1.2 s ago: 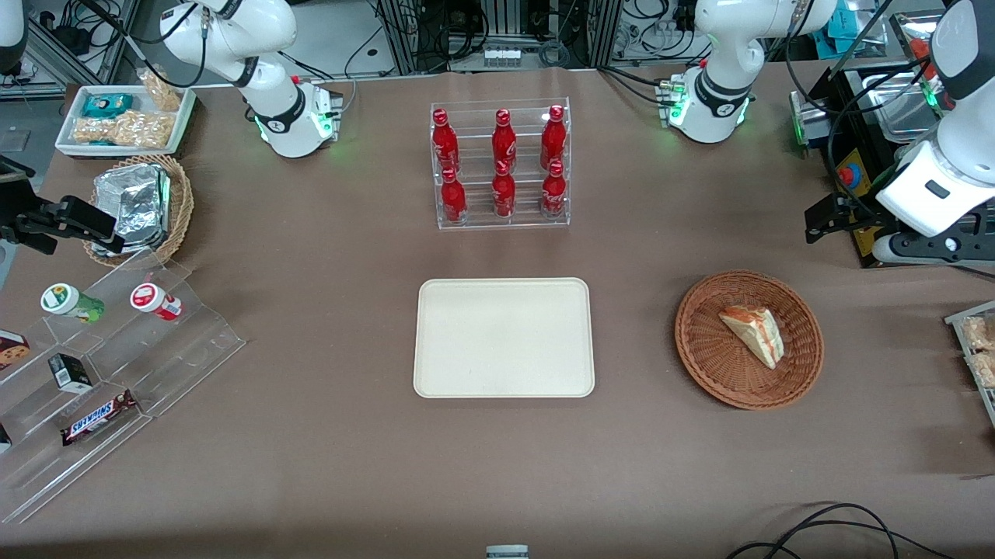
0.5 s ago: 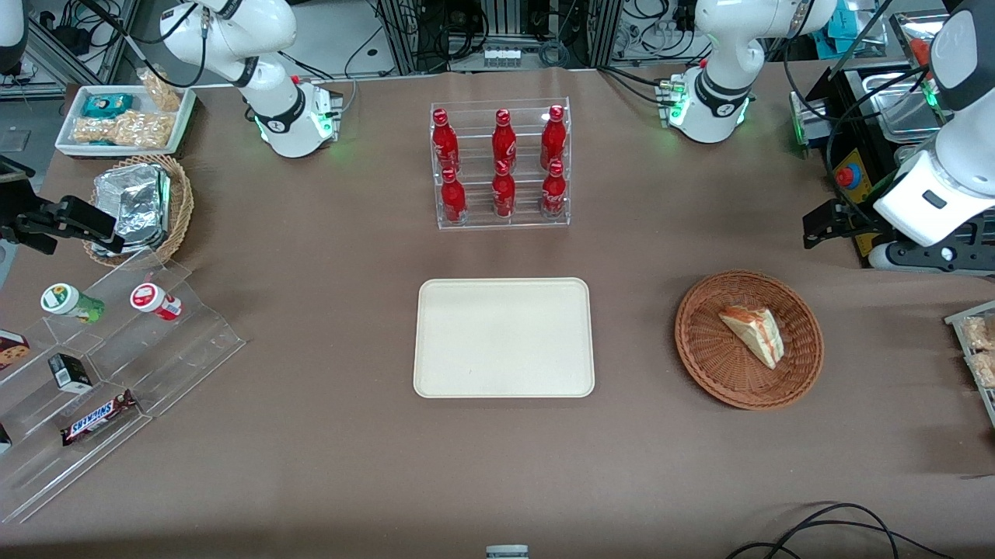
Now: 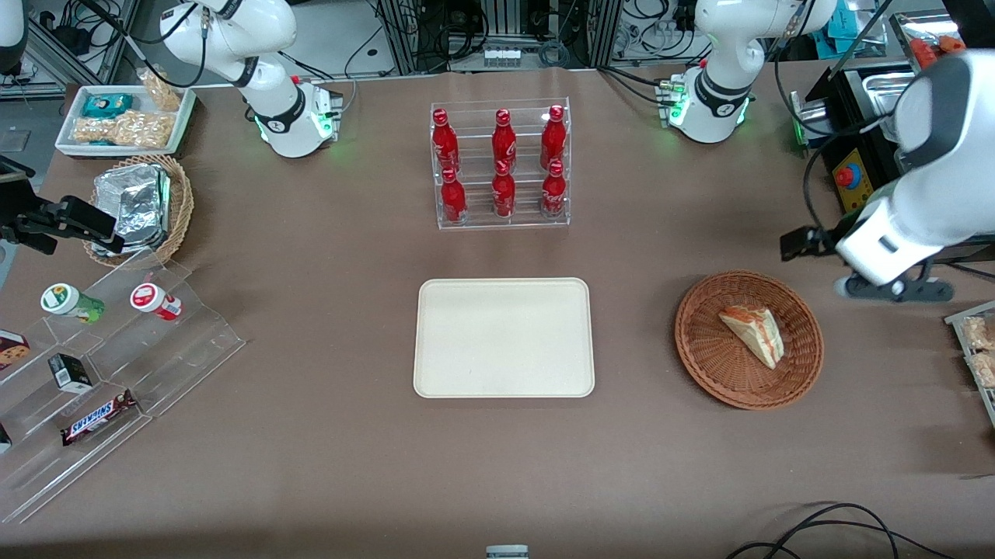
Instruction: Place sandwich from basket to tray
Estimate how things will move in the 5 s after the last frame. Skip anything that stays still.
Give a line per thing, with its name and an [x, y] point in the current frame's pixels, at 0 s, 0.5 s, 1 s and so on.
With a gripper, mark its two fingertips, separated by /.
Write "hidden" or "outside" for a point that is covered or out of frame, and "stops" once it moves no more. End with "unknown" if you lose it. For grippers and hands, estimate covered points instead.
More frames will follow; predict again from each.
triangular sandwich: [754, 334] [754, 334] [754, 334] [757, 326] [747, 311] [671, 328] [605, 331] [539, 335] [501, 336] stops
gripper: [786, 256]/[843, 259] [755, 308]/[801, 302] [751, 337]/[779, 308] [746, 332]/[762, 314] [762, 301]/[769, 294] [667, 316]/[673, 314] [554, 314]/[561, 313] [513, 314]/[519, 313] [497, 311]/[503, 311] [478, 315]/[511, 315] [543, 287]/[596, 278]

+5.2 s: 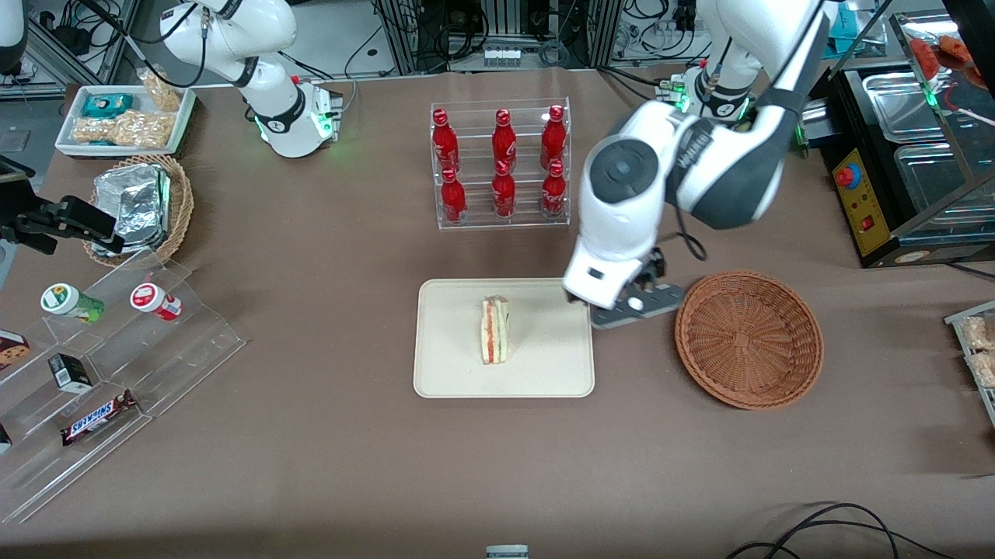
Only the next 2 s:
gripper: [590, 303]/[641, 287] [675, 312]/[724, 290] [751, 262]/[807, 248] [808, 228]/[869, 228] [832, 243]/[895, 243]

